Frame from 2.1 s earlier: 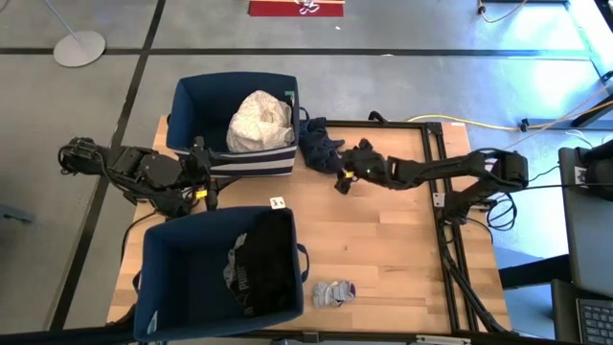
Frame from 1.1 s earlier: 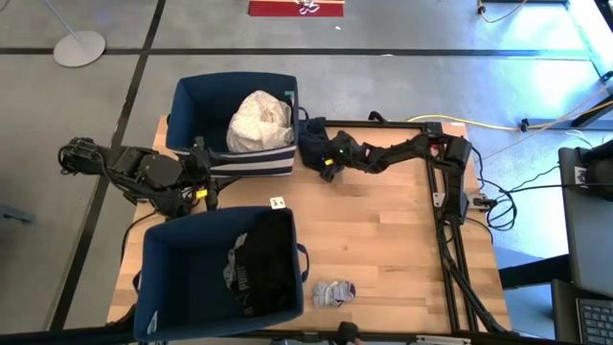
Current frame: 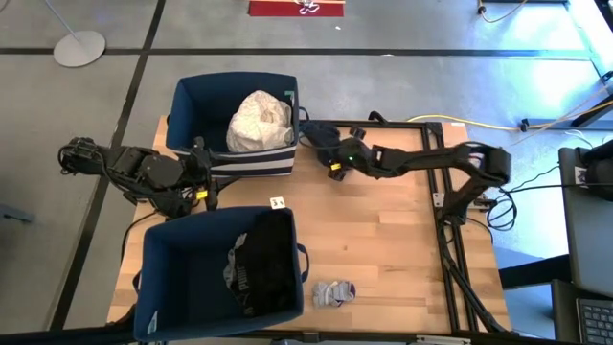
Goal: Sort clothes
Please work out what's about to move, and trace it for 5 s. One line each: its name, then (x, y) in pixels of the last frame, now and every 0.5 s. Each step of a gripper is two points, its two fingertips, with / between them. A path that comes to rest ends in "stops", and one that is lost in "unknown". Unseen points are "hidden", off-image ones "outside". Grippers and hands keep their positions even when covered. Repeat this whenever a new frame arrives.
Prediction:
navy garment: (323, 144) (325, 146) (313, 150) (290, 184) (265, 225) (260, 233) stops
left gripper: (236, 160)/(240, 177) (236, 161)/(240, 177) (237, 161)/(240, 177) (237, 161)/(240, 177) (237, 161)/(240, 177) (237, 161)/(240, 177) (243, 173)/(243, 189) (254, 194)/(247, 211) (256, 201)/(251, 219) (259, 208)/(254, 228) (259, 206)/(255, 224)
right gripper: (325, 149)/(323, 152) (328, 140)/(326, 144) (322, 140)/(321, 144) (300, 166)/(300, 171) (274, 199)/(275, 203) (265, 208)/(270, 222) (288, 196)/(293, 225) (319, 185)/(317, 213) (327, 197)/(327, 224) (336, 209)/(336, 235) (340, 247)/(343, 271)

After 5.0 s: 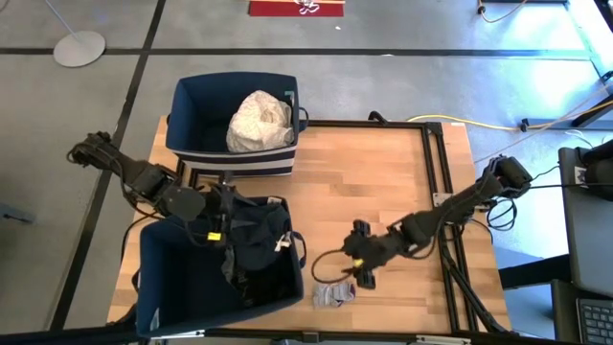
gray socks: (333, 293) (333, 293) (333, 293) (333, 272) (315, 234) (281, 217) (257, 230) (257, 231) (259, 243) (233, 293) (212, 290)
left gripper: (259, 206)/(255, 224) (260, 207)/(258, 225) (260, 208)/(258, 226) (258, 210)/(256, 229) (252, 203)/(247, 222) (243, 192)/(236, 211) (240, 187)/(233, 205) (239, 185)/(233, 204) (237, 182)/(234, 201) (232, 178)/(231, 196) (214, 155)/(219, 172)
right gripper: (340, 247)/(343, 271) (329, 270)/(333, 293) (327, 281)/(331, 302) (334, 272)/(334, 276) (319, 232)/(320, 236) (290, 209)/(290, 214) (264, 220)/(265, 225) (260, 218)/(262, 228) (269, 208)/(274, 238) (299, 195)/(300, 221) (340, 170)/(335, 195)

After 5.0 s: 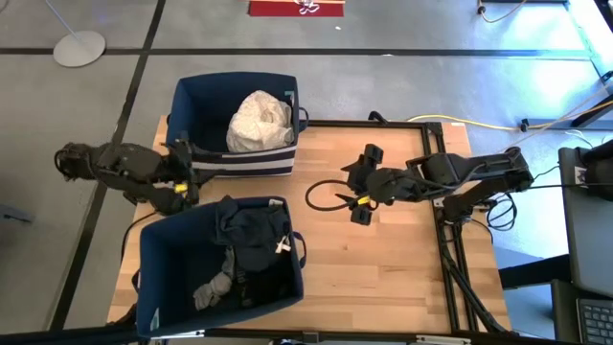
left gripper: (214, 155)/(219, 172) (215, 166)/(216, 170) (216, 166)/(216, 170) (217, 166)/(217, 170) (216, 166)/(216, 169) (207, 165)/(207, 168) (214, 172)/(214, 174) (219, 174)/(219, 176) (217, 166)/(217, 168) (219, 164)/(219, 167) (227, 180)/(227, 182)
right gripper: (340, 170)/(335, 195) (342, 174)/(338, 195) (351, 181)/(348, 195) (360, 187)/(359, 195) (367, 193)/(367, 195) (366, 196)/(366, 199) (369, 200)/(369, 202) (375, 195)/(375, 196) (380, 192)/(380, 194) stops

